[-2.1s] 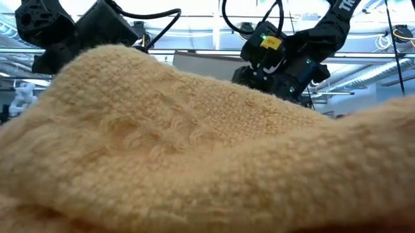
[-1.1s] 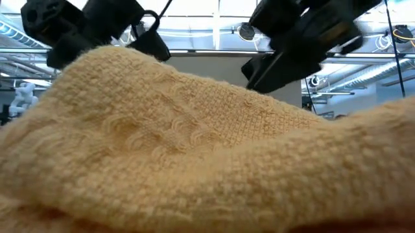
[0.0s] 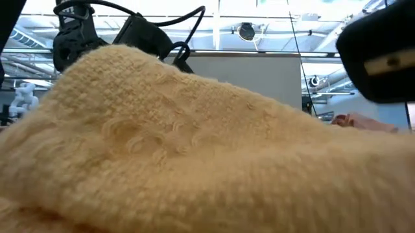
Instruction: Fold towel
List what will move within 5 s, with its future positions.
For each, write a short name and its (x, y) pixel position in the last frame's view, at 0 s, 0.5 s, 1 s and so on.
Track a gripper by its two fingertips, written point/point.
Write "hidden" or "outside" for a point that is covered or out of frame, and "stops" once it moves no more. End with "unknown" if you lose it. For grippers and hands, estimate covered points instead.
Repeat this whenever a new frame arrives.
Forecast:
yellow knitted towel: (207, 154) (217, 152) (224, 157) (224, 157) (222, 158) (214, 163) (211, 165) stops
left gripper: (152, 126)/(176, 123) (156, 124)/(180, 122) (156, 124)/(180, 122) (156, 124)/(180, 122) (156, 122)/(181, 119) (160, 111)/(182, 108) (152, 97)/(172, 89) outside outside outside outside
right gripper: outside outside outside outside (259, 73)/(287, 77) (265, 99)/(313, 104) (280, 125)/(326, 137) (283, 132)/(318, 150) (274, 124)/(303, 146) (270, 124)/(296, 144) (274, 129)/(301, 149)

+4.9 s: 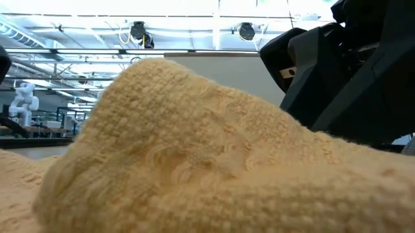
yellow knitted towel: (205, 165) (227, 165) (240, 148) (232, 148) (211, 154) (189, 159) (196, 148) (198, 142) (195, 147) (184, 151) (178, 150)
left gripper: outside outside (159, 3)/(162, 0) (173, 5)/(176, 1) outside outside outside outside outside outside outside
right gripper: (272, 129)/(300, 149) (279, 129)/(305, 149) (318, 162)/(344, 184) (283, 123)/(309, 145) (262, 141)/(287, 167) (251, 176)/(273, 202) (239, 118)/(262, 128) (229, 68)/(215, 44) (191, 76)/(156, 42) (143, 161)/(100, 170) (121, 203)/(77, 232)

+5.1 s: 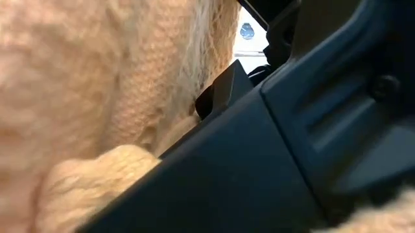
yellow knitted towel: (178, 149) (184, 146) (190, 140) (195, 136) (199, 133) (201, 133) (208, 131) (217, 139) stops
left gripper: outside outside outside outside outside (321, 17)/(324, 11) (360, 27)/(358, 22) (303, 9)/(280, 10) (212, 64)/(209, 63) (122, 119)/(142, 116) (130, 135)/(144, 131)
right gripper: (120, 204)/(77, 232) (139, 197)/(120, 227) outside outside (386, 204)/(412, 227) outside outside outside outside outside outside

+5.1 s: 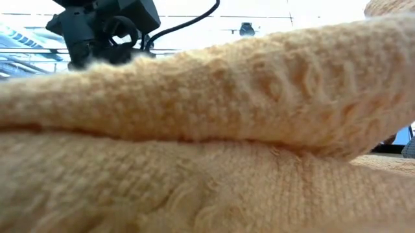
yellow knitted towel: (217, 139) (217, 141) (217, 147) (217, 153) (223, 159) (238, 169) (249, 176) (246, 176) (243, 175) (238, 174) (231, 168)
left gripper: (133, 136)/(146, 133) (147, 120)/(154, 118) (177, 92)/(183, 90) (225, 85)/(231, 82) (253, 111)/(260, 107) (278, 120)/(285, 117) (298, 129)/(305, 125) (297, 133)/(306, 128) (296, 136)/(307, 130) (302, 134)/(313, 127) (335, 107)/(338, 99)
right gripper: outside outside outside (368, 100)/(377, 104) (365, 123)/(376, 127) (355, 132)/(367, 137) (347, 139)/(360, 146) outside outside outside outside

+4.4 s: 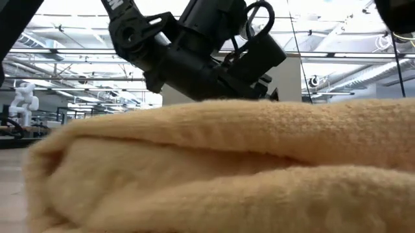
yellow knitted towel: (240, 175) (232, 169) (225, 164) (217, 159) (217, 159) (217, 162) (207, 123) (207, 123) (207, 123) (209, 123) (214, 118)
left gripper: (295, 139)/(308, 133) (329, 112)/(333, 105) (362, 85)/(358, 77) (396, 58)/(383, 49) outside outside outside outside outside outside outside

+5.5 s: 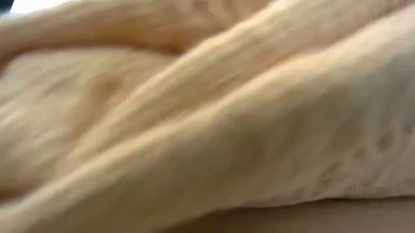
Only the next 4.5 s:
yellow knitted towel: (220, 107) (251, 108) (282, 110) (313, 111) (314, 115) (314, 118) (321, 129) (298, 138) stops
left gripper: outside outside outside (204, 159)/(230, 123) (226, 138)/(240, 115) (248, 116)/(250, 107) (250, 126)/(254, 121) (228, 144)/(235, 139) (228, 144)/(235, 139) (230, 141)/(237, 137)
right gripper: outside outside outside (358, 49)/(364, 60) (358, 54)/(364, 65) (358, 60)/(364, 71) (353, 84)/(361, 95) (366, 88)/(380, 100) (340, 79)/(352, 91) (313, 100)/(319, 106)

